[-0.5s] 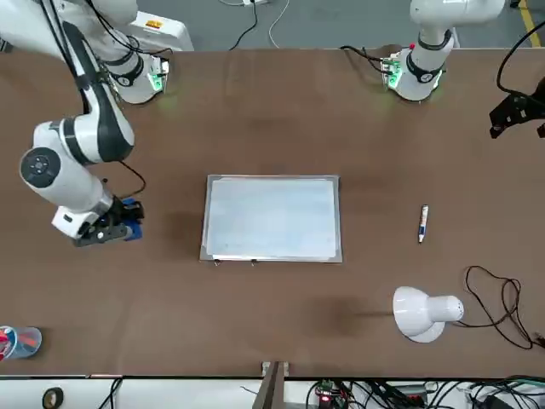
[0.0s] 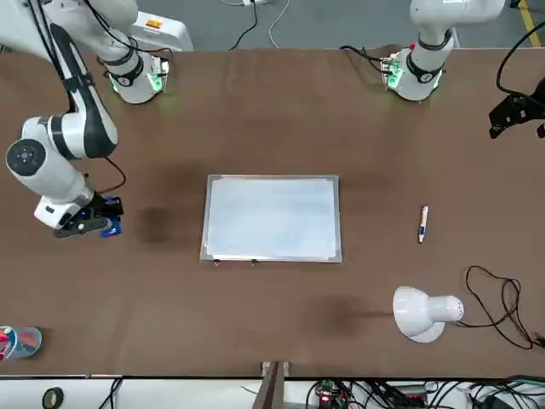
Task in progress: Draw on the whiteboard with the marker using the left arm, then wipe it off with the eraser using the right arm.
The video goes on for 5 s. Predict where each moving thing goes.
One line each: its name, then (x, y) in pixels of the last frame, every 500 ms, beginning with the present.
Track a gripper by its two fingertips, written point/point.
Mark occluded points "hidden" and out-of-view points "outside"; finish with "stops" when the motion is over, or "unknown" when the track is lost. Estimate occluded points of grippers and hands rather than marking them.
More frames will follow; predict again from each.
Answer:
blue eraser: (111, 216) (101, 222) (92, 227) (88, 230) stops
left gripper: (121, 213)/(101, 214) (112, 218)/(92, 219) (102, 224)/(83, 224) (99, 226)/(79, 226) (100, 227)/(80, 227) (101, 228)/(79, 228) (102, 230)/(75, 229) (101, 231)/(69, 229) (90, 227)/(56, 224) (87, 210)/(51, 206) (90, 189)/(51, 184)

